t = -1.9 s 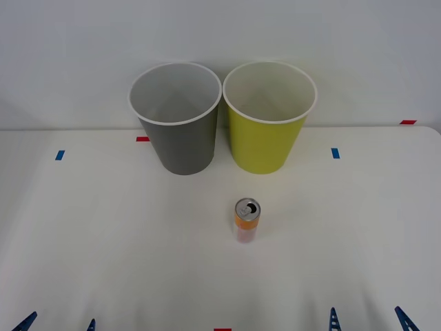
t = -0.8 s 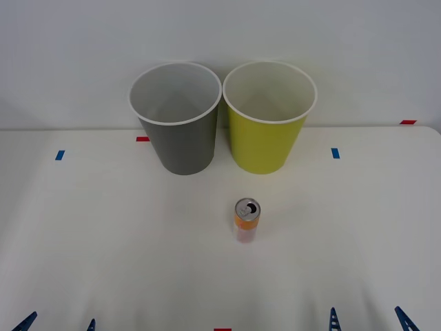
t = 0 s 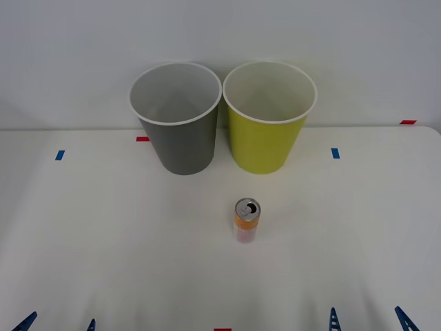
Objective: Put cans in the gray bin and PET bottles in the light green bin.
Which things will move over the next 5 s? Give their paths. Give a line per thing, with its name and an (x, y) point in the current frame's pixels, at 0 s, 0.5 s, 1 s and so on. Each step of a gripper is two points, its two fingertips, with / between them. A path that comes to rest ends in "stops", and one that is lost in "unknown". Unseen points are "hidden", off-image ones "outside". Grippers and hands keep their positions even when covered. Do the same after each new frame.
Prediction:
orange and pink drink can: (247, 220) (247, 220) (247, 220) (247, 220) (247, 220) (247, 220) (247, 220) (247, 220) (249, 220) (251, 218) (254, 209)
robot's right gripper: (336, 311)/(395, 309) (332, 310)/(392, 308) (302, 289)/(355, 278) (265, 260)/(312, 245) (245, 242)/(290, 227) (231, 230)/(275, 216) (224, 217)/(267, 204) (223, 215)/(266, 201) (232, 210)/(257, 201) (245, 205)/(246, 204) (247, 189)/(248, 189)

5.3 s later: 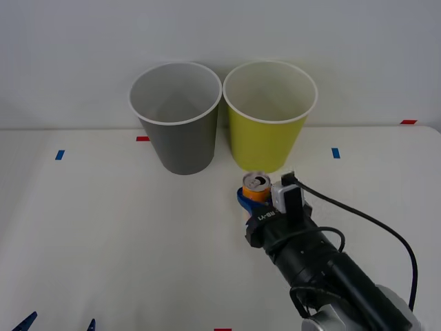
orange and pink drink can: (256, 201) (239, 164) (222, 128) (206, 99) (189, 75) (173, 51) (174, 89) (177, 125) hidden hidden hidden
robot's right gripper: (248, 184)/(249, 184) (239, 152)/(240, 151) (219, 115)/(220, 114) (181, 62)/(182, 62) (167, 21)/(168, 21) (159, 22)/(160, 22) (150, 21)/(159, 19) (129, 25)/(179, 15) (125, 7)/outside (154, 27)/(210, 13) (211, 71)/(265, 55)

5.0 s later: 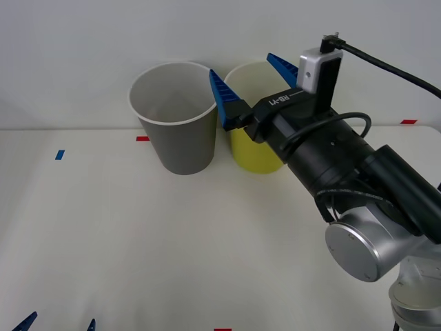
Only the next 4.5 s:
robot's right gripper: (211, 71)/(265, 55) (263, 103)/(316, 88) (295, 122)/(348, 110) (314, 142)/(366, 137) (321, 199)/(376, 191) (347, 264)/(407, 258) (356, 306)/(417, 305) (354, 320)/(415, 318) stops

